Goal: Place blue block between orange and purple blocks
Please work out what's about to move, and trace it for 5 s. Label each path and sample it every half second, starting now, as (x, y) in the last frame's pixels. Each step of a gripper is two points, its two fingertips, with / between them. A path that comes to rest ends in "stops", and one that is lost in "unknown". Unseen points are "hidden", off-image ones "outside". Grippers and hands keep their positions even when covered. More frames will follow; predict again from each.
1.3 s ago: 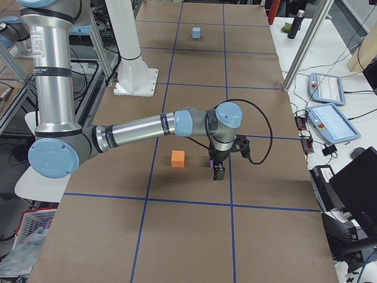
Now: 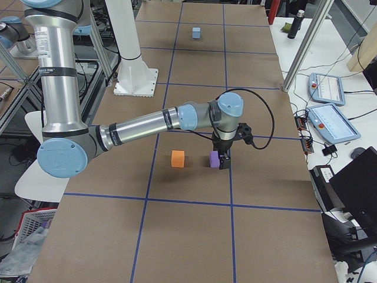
light blue block: (196, 33) (196, 33) (196, 33) (196, 33) (196, 33) (196, 33) (196, 33) (196, 33) (197, 36) (201, 50) (204, 63)
left gripper: outside outside outside (211, 15)/(211, 13) (204, 23)/(204, 21) (197, 30)/(197, 28) (196, 32)/(196, 29) (196, 34)/(196, 31) (196, 38)/(196, 34) (200, 53)/(200, 49) (204, 65)/(204, 61)
right gripper: (224, 169)/(223, 166) (225, 164)/(224, 161) (226, 159)/(224, 156) (227, 154)/(225, 151) stops

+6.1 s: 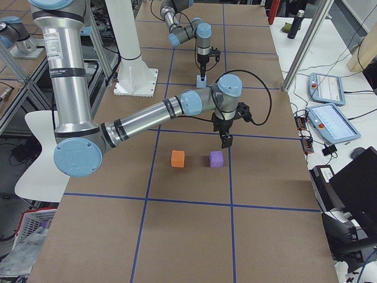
light blue block: (201, 81) (201, 81) (201, 81) (201, 81) (201, 81) (201, 81) (201, 81) (202, 81) (204, 86) (207, 98) (204, 119)
left gripper: (203, 80)/(203, 77) (210, 51)/(210, 49) (217, 26)/(217, 24) outside outside outside outside outside outside outside outside
right gripper: (227, 147)/(226, 145) (219, 116)/(217, 113) (211, 87)/(209, 85) (207, 81)/(206, 79) (203, 77)/(202, 75) (202, 80)/(202, 77) (200, 83)/(201, 79) (201, 84)/(201, 80) (203, 89)/(203, 85) (206, 101)/(206, 96) (202, 124)/(203, 118)

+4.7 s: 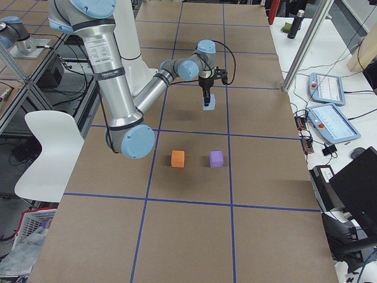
light blue block: (209, 103) (201, 132) (196, 155) (196, 162) (196, 163) hidden hidden hidden hidden hidden (196, 163)
right gripper: (207, 106)/(207, 101) (198, 137)/(199, 131) (193, 161)/(194, 154) (194, 167)/(195, 161) (198, 165)/(198, 160) (199, 172)/(198, 168) (198, 183)/(198, 179) (197, 195)/(197, 191) (198, 196)/(198, 192) (200, 194)/(200, 190) (203, 191)/(202, 187)

